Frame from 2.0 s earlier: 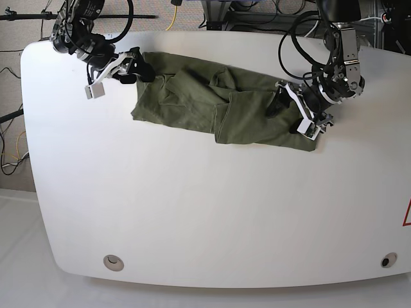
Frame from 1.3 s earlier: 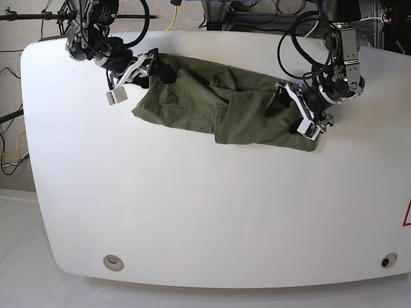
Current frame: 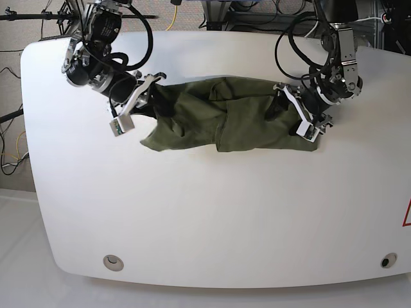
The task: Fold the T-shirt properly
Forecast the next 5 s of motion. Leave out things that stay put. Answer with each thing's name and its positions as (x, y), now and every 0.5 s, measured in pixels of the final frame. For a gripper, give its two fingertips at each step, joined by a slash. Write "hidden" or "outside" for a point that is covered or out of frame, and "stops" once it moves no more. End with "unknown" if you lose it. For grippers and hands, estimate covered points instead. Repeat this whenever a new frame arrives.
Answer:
olive green T-shirt: (232, 116) (238, 115) (242, 113) (245, 114) (246, 115) (247, 115) (248, 115) (250, 116) (253, 115) (259, 112) (267, 109)
robot's left gripper: (291, 132)/(270, 120) (282, 136)/(261, 123) (263, 132)/(242, 117) (262, 131)/(241, 116) (260, 131)/(239, 116) (260, 135)/(238, 118) (261, 136)/(239, 120) (272, 142)/(249, 126) (318, 167)/(292, 156) (354, 159)/(328, 152) (365, 152)/(339, 146)
robot's right gripper: (170, 114)/(168, 115) (204, 108)/(202, 110) (226, 114)/(224, 116) (247, 118)/(245, 120) (257, 116)/(255, 118) (256, 119)/(254, 121) (255, 119)/(253, 121) (258, 122)/(256, 124) (244, 108)/(243, 110) (249, 112)/(247, 113) (274, 104)/(273, 107)

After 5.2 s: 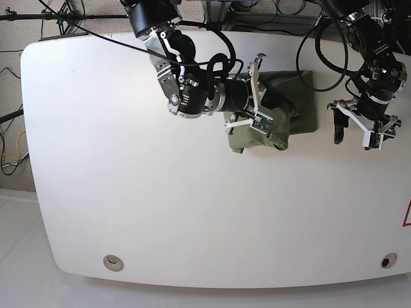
olive green T-shirt: (270, 108) (272, 107) (274, 105) (276, 104) (276, 103) (277, 102) (277, 102) (277, 102) (276, 101) (276, 99) (275, 97)
robot's left gripper: (365, 152)/(339, 146) (364, 148)/(338, 142) (365, 148)/(339, 142) (378, 155)/(352, 150) (388, 161)/(362, 157) (361, 158)/(352, 156) (354, 128)/(354, 128) (364, 94)/(363, 94) (354, 69)/(354, 69) (338, 80)/(338, 80) (318, 121)/(318, 120)
robot's right gripper: (282, 98)/(281, 101) (285, 97)/(284, 100) (294, 78)/(281, 109) (305, 63)/(295, 96) (312, 76)/(302, 112) (271, 126)/(264, 137) (257, 149)/(257, 149) (256, 156)/(255, 156) (253, 150)/(253, 150) (248, 136)/(248, 136) (235, 126)/(235, 126)

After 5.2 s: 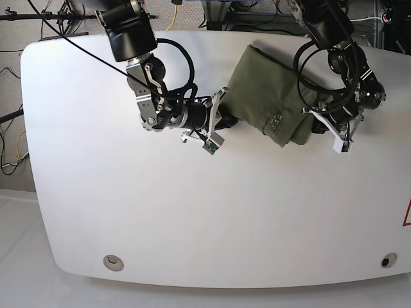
olive green T-shirt: (275, 96) (273, 94) (271, 93) (270, 92) (271, 92) (272, 92) (274, 94) (276, 95) (273, 104) (258, 136) (238, 159)
robot's left gripper: (314, 133)/(314, 133) (295, 156)/(295, 156) (267, 163)/(267, 163) (301, 177)/(300, 177) (359, 177)/(359, 177) (405, 129)/(405, 130) outside outside (410, 104)/(410, 104) stops
robot's right gripper: (233, 120)/(233, 120) (229, 102)/(229, 102) (222, 89)/(222, 89) (208, 109)/(208, 109) (232, 97)/(232, 97) (256, 80)/(256, 80) (269, 77)/(268, 77) (278, 76)/(278, 77) (277, 93)/(277, 93) (268, 127)/(268, 127) (254, 153)/(254, 153)

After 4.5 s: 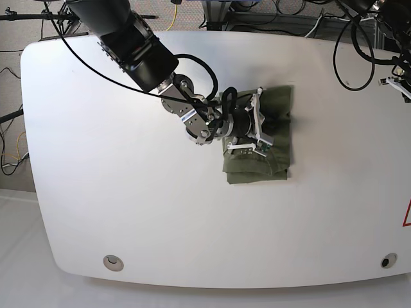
olive green T-shirt: (258, 136) (238, 159) stops
robot's left gripper: (409, 104)/(409, 104) (409, 102)/(409, 102) (409, 102)/(409, 102) outside/(410, 106) outside outside outside outside (375, 13)/(374, 13) (344, 7)/(343, 7) outside
robot's right gripper: (268, 127)/(268, 127) (254, 153)/(254, 153) (259, 156)/(259, 156) (264, 165)/(264, 165) (242, 205)/(242, 205) (144, 177)/(144, 177) (46, 123)/(46, 123) (7, 46)/(6, 46) outside outside outside

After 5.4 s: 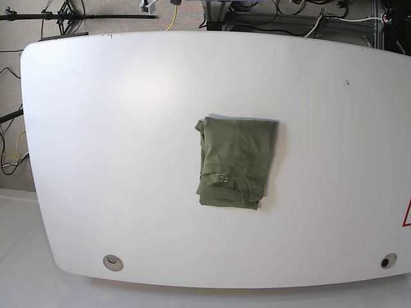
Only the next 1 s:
robot's left gripper: outside (311, 23)/(311, 23) (291, 22)/(291, 22)
robot's right gripper: outside outside (178, 0)/(178, 0)

